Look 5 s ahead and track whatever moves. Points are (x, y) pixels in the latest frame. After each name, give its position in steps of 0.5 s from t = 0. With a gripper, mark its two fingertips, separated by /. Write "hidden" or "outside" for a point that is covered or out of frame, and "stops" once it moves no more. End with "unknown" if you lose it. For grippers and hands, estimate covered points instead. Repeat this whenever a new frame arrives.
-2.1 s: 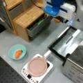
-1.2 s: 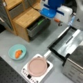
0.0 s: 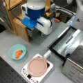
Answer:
gripper: (32, 28)/(41, 35) (25, 28)/(34, 34) (22, 29)/(31, 35) (17, 33)/(26, 39) (16, 37)/(24, 43) (15, 38)/(23, 44) (16, 40)/(24, 46) (15, 42)/(22, 49) (13, 44)/(20, 51) (13, 46)/(20, 52) (13, 46)/(21, 53)

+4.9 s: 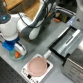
gripper: (13, 46)/(21, 53) (14, 47)/(21, 53) (14, 49)/(21, 55) (15, 50)/(22, 57) (15, 50)/(22, 57) (15, 50)/(22, 57) (15, 50)/(22, 57) (16, 53)/(21, 58) (17, 54)/(20, 57) (17, 54)/(20, 57) (16, 51)/(19, 53)

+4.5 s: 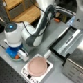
orange toy carrot: (18, 55) (18, 53) (17, 51) (18, 52) (19, 53) (23, 56) (28, 62) (32, 65) (34, 66) (34, 67) (34, 68)
gripper: (17, 54)/(20, 57) (16, 51)/(19, 53) (16, 50)/(19, 52) (17, 50)/(20, 52) (18, 51)/(21, 54) (22, 54)/(25, 57) (28, 58)/(31, 62) (33, 62)/(36, 66) (33, 63)/(37, 66) (34, 64)/(37, 67) (33, 63)/(38, 68)

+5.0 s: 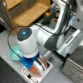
orange toy carrot: (34, 68) (33, 67) (32, 66) (32, 65) stops
gripper: (33, 63)/(38, 68) (32, 62)/(39, 70) (32, 62)/(39, 70) (32, 61)/(39, 70) (32, 58)/(40, 67) (30, 55)/(38, 63) (26, 51)/(34, 60) (24, 50)/(32, 57) (19, 46)/(28, 52) (15, 43)/(24, 48) (12, 40)/(20, 46)

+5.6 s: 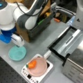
gripper: (10, 41)/(18, 46) (9, 42)/(17, 47) (9, 43)/(16, 49) (9, 45)/(16, 50) (9, 46)/(16, 51) (10, 48)/(17, 53) (10, 48)/(18, 53) (10, 48)/(18, 53) (11, 48)/(17, 53) (13, 50)/(15, 52) (14, 51)/(14, 51)

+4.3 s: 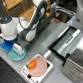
teal bowl: (17, 53) (18, 53) (18, 53) (18, 53) (19, 51) (19, 49) (19, 47) (22, 47) (24, 46) (29, 47) (34, 46)
gripper: (12, 49)/(16, 52) (13, 51)/(14, 51) (13, 51)/(14, 51) (13, 51)/(14, 51) (13, 47)/(13, 47) (14, 45)/(14, 45) (14, 43)/(14, 43) (14, 42)/(15, 42) (18, 42)/(18, 43) (23, 43)/(23, 44) (27, 43)/(28, 43)

